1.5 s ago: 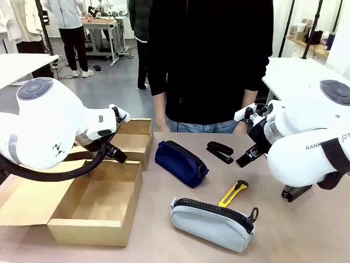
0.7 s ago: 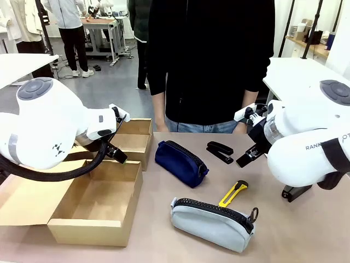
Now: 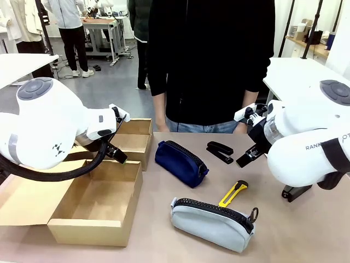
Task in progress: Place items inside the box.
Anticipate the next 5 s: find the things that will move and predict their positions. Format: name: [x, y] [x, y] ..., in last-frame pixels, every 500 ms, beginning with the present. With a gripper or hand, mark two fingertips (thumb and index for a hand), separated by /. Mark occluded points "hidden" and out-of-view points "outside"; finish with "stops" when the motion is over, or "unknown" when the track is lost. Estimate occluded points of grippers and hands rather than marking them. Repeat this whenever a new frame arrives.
light blue pencil case: [213, 225] [213, 225] [213, 225] [213, 225] [213, 225] [213, 225] [213, 225] [211, 219] [196, 183] [161, 131] [144, 133]
hand on the left: [170, 137]/[164, 144] [171, 137]/[165, 144] [172, 136]/[166, 144] [172, 136]/[167, 144] [173, 136]/[167, 144] [181, 114]/[180, 120] [220, 166]/[231, 181] [224, 194]/[238, 213] [199, 161]/[212, 171] [160, 109]/[161, 114] [143, 117]/[142, 123]
robot's left gripper: [126, 163]/[108, 151] [131, 157]/[111, 150] [77, 103]/[64, 115] outside outside stops
robot's right gripper: [256, 151]/[238, 164] [265, 144]/[244, 154] [343, 120]/[336, 103] outside outside outside outside outside outside [344, 134]/[340, 116] [263, 151]/[250, 143]

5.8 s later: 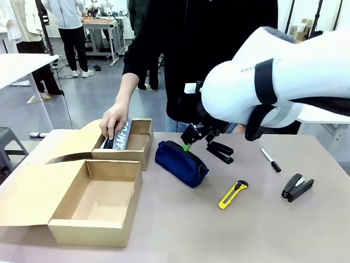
navy blue pencil case: [181, 163] [181, 163] [181, 163] [181, 163] [184, 163] [186, 162] [189, 161] [197, 171] [182, 178] [91, 180] [89, 184]
hand on the left: [117, 131]/[111, 139] [122, 136]/[115, 141] [124, 135]/[113, 139] [147, 104]/[143, 106] [147, 112]/[143, 117] [147, 121]/[143, 127] [148, 129]/[143, 137] [159, 132]/[155, 140] [168, 135]/[164, 142] outside outside
hand on the right: [231, 139]/[235, 147] outside [228, 137]/[232, 145] [223, 137]/[227, 145] [225, 137]/[229, 145] [226, 137]/[230, 145] [227, 137]/[231, 145] [230, 136]/[234, 144] [231, 134]/[236, 144] [222, 136]/[238, 151] [220, 130]/[233, 140]
robot's right gripper: [215, 142]/[193, 146] [212, 154]/[192, 163] [192, 158]/[173, 167] [187, 160]/[176, 166] [184, 162]/[178, 165] [182, 163]/[181, 164] [193, 160]/[191, 161] [223, 177]/[221, 178] [193, 171]/[190, 172] [99, 168]/[96, 167] [97, 176]/[94, 175]

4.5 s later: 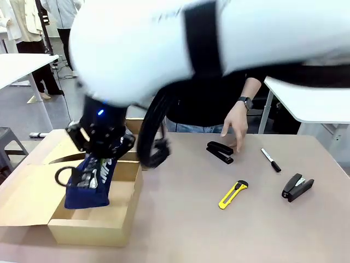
navy blue pencil case: [91, 180] [89, 184] [87, 187] [88, 191] [91, 195] [94, 198] stops
black stapler: [220, 152] hidden hidden hidden hidden hidden hidden hidden hidden [135, 143] [135, 143]
hand on the right: [222, 136]/[238, 151] [220, 130]/[233, 140] [217, 125]/[227, 128] outside outside outside outside outside outside outside outside
robot's right gripper: [99, 168]/[96, 167] [97, 176]/[94, 175] [97, 176]/[94, 175] [92, 189]/[89, 188] [96, 196]/[93, 195] [103, 196]/[83, 192] [107, 194]/[80, 188] [106, 192]/[77, 186] [109, 180]/[78, 171] [169, 164]/[141, 139] [153, 161]/[124, 138]

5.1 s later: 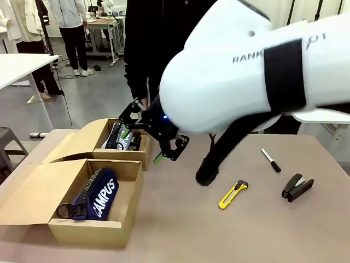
yellow utility knife: [234, 195] [234, 195] [234, 195] [234, 195] [217, 165] [171, 119] [138, 129] [142, 139] [144, 145] stops
hand on the left: [148, 129]/[143, 136] [160, 135]/[155, 142] [171, 134]/[166, 142] [172, 133]/[167, 141] [176, 125]/[172, 130] [171, 117]/[163, 123] [142, 127]/[136, 131] [149, 125]/[144, 128] [151, 127]/[146, 132] [147, 131]/[142, 138] [147, 130]/[142, 138]
hand on the right: outside [224, 135]/[227, 142] [219, 124]/[220, 129] [229, 178]/[236, 188] [216, 153]/[220, 165] [188, 114]/[186, 119] [211, 124]/[213, 129] [215, 131]/[217, 138] [217, 136]/[220, 144] [218, 136]/[221, 144] [219, 136]/[223, 145]
robot's right gripper: [156, 160]/[128, 137] [227, 129]/[210, 93] [347, 110]/outside outside outside outside outside outside outside outside [339, 139]/[346, 157]

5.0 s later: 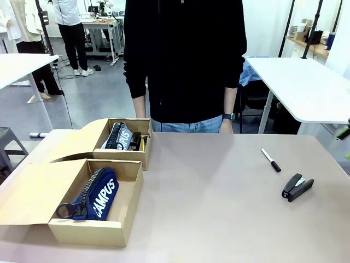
white marker with black cap: [271, 160] [271, 160] [271, 160] [271, 160] [241, 140] [205, 115] [165, 112] [142, 131] hidden hidden hidden
hand on the left: [147, 130]/[142, 138] [161, 135]/[156, 142] [164, 135]/[158, 142] [164, 134]/[159, 142] [178, 123]/[174, 134] [196, 109]/[192, 123] [168, 112]/[161, 118] [146, 126]/[143, 131] [149, 121]/[144, 128] [166, 108]/[167, 113] [149, 130]/[144, 138]
hand on the right: [219, 136]/[223, 145] [219, 125]/[221, 130] [263, 156]/[276, 165] [269, 164]/[277, 174] [242, 145]/[246, 153] [206, 118]/[207, 124] [204, 112]/[201, 121] [224, 131]/[227, 139] [227, 137]/[231, 144] [224, 137]/[229, 145] [219, 136]/[224, 144]
robot's right gripper: [339, 139]/[346, 157] [333, 138]/[341, 157] [346, 137]/outside outside outside [337, 147]/outside [318, 164]/[342, 185] [308, 168]/[333, 188] [281, 178]/[305, 196] [283, 181]/[306, 197] [289, 184]/[306, 197]

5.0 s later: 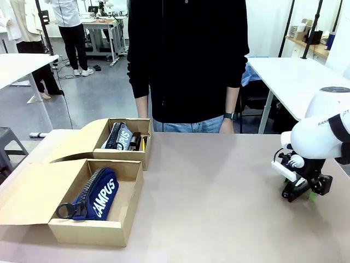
dark gray stapler: [297, 187] [298, 188] [304, 192] [305, 201] [297, 199] [288, 193] [278, 188] [269, 182] [259, 177] [247, 171] [230, 165]
cardboard box with hinged lid: [112, 144] [112, 144] [112, 144] [112, 144] [114, 143] [116, 143] [118, 143] [120, 143] [122, 143] stops
hand on the left: [149, 130]/[144, 138] [150, 131]/[145, 139] [151, 130]/[147, 138] [151, 130]/[147, 137] [151, 129]/[147, 134] [151, 127]/[147, 131] [151, 125]/[147, 128] [151, 123]/[147, 125] [151, 122]/[147, 121] [152, 123]/[148, 122] [156, 127]/[151, 128]
hand on the right: [219, 136]/[224, 144] [221, 138]/[226, 145] [220, 138]/[225, 145] [197, 117]/[200, 123] [184, 117]/[188, 123] [175, 122]/[178, 129] [166, 128]/[169, 135] [156, 134]/[160, 140] [147, 139]/[151, 146] [152, 138]/[156, 145] [179, 128]/[184, 133]
robot's right gripper: [289, 184]/[306, 197] [294, 188]/[300, 192] [298, 190]/[308, 197] [307, 202]/[318, 210] [303, 203]/[315, 212] [241, 198]/[243, 203] [238, 197]/[240, 202] [232, 195]/[232, 199] [248, 189]/[242, 192] [256, 180]/[243, 176] [243, 178]/[230, 174]

